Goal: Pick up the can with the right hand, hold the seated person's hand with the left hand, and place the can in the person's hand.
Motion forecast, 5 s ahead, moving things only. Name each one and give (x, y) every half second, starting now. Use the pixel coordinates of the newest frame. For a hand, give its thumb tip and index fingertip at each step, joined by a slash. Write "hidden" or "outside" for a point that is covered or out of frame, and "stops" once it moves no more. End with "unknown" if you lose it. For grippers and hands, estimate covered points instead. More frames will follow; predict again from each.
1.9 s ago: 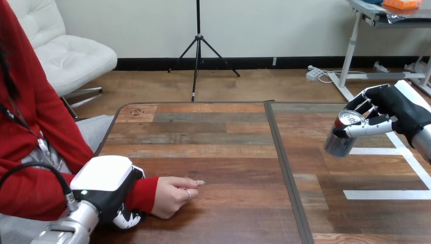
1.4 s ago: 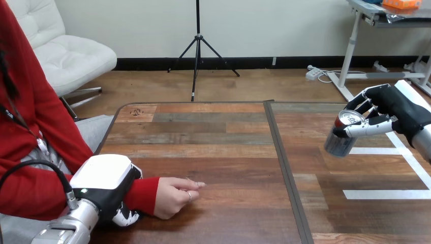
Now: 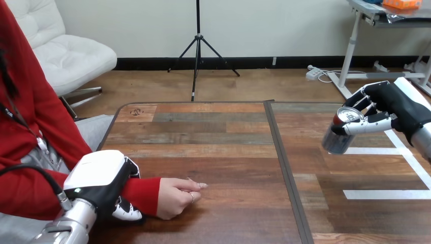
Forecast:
silver and red can: (341, 131) (336, 128) (328, 125) (313, 121) (301, 118) (293, 119) (287, 123) (281, 125) (270, 126) (258, 126) (248, 123)
left robot hand: (143, 218)/(138, 182) (144, 219)/(138, 182) (145, 216)/(138, 179) (147, 210)/(139, 174) (150, 209)/(141, 173) (152, 209)/(143, 172) (157, 207)/(148, 170) (163, 200)/(153, 164) (169, 194)/(157, 157) (173, 188)/(162, 152) (180, 180)/(167, 144)
right robot hand: (333, 129)/(342, 109) (327, 126)/(336, 106) (319, 123)/(327, 104) (305, 121)/(313, 100) (293, 118)/(301, 97) (285, 119)/(293, 98) (279, 123)/(287, 101) (273, 126)/(280, 104) (263, 128)/(269, 105) (251, 128)/(257, 105) (241, 125)/(246, 102)
person's hand: (207, 185)/(199, 193) (206, 184)/(199, 192) (206, 180)/(200, 188) (207, 173)/(202, 182) (208, 166)/(216, 185) (204, 158)/(230, 193) (205, 152)/(237, 193) (208, 145)/(241, 183) (211, 138)/(246, 175) (214, 133)/(249, 168) (216, 123)/(255, 156)

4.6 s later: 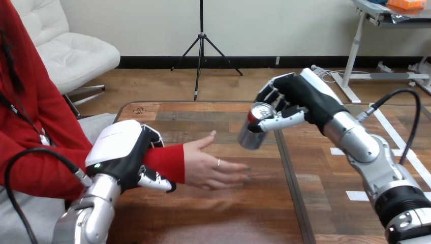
silver and red can: (256, 126) (246, 123) (239, 122) (230, 123) (230, 124) (230, 125) (229, 121) (228, 115) (228, 104) (230, 108) (218, 121)
left robot hand: (174, 187)/(162, 151) (181, 179)/(168, 143) (187, 172)/(173, 136) (192, 166)/(177, 131) (191, 166)/(177, 131) (191, 166)/(177, 131) (191, 164)/(177, 129) (193, 160)/(180, 124) (208, 148)/(194, 105) (232, 123)/(215, 71) (247, 109)/(228, 54)
right robot hand: (249, 127)/(255, 104) (239, 125)/(245, 102) (231, 125)/(236, 101) (222, 127)/(227, 103) (222, 129)/(226, 104) (221, 130)/(225, 106) (220, 127)/(224, 102) (218, 121)/(223, 96) (217, 106)/(220, 83) (216, 78)/(217, 56) (220, 59)/(219, 40)
person's hand: (215, 132)/(250, 167) (217, 121)/(255, 154) (221, 114)/(259, 145) (224, 111)/(260, 137) (225, 113)/(247, 135) (224, 115)/(246, 135) (223, 113)/(246, 132) (222, 107)/(246, 125) (219, 100)/(247, 114) (219, 107)/(247, 119) (206, 119)/(234, 131)

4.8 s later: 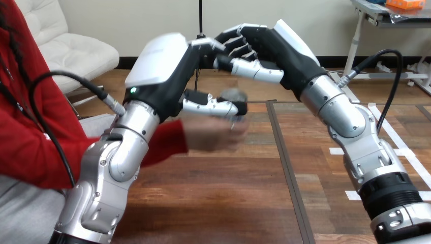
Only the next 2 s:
silver and red can: (232, 110) (198, 139) (163, 160) (144, 155) (144, 155)
left robot hand: (246, 108)/(227, 51) (248, 112)/(229, 58) (249, 117)/(228, 65) (243, 108)/(223, 67) (197, 100)/(197, 80)
right robot hand: (215, 62)/(215, 40) (227, 56)/(225, 40) (236, 54)/(232, 42) (263, 57)/(249, 43) (305, 82)/(277, 62)
person's hand: (219, 111)/(247, 121) (187, 133)/(214, 147) (151, 151)/(179, 164) (135, 150)/(159, 161) (135, 150)/(162, 161)

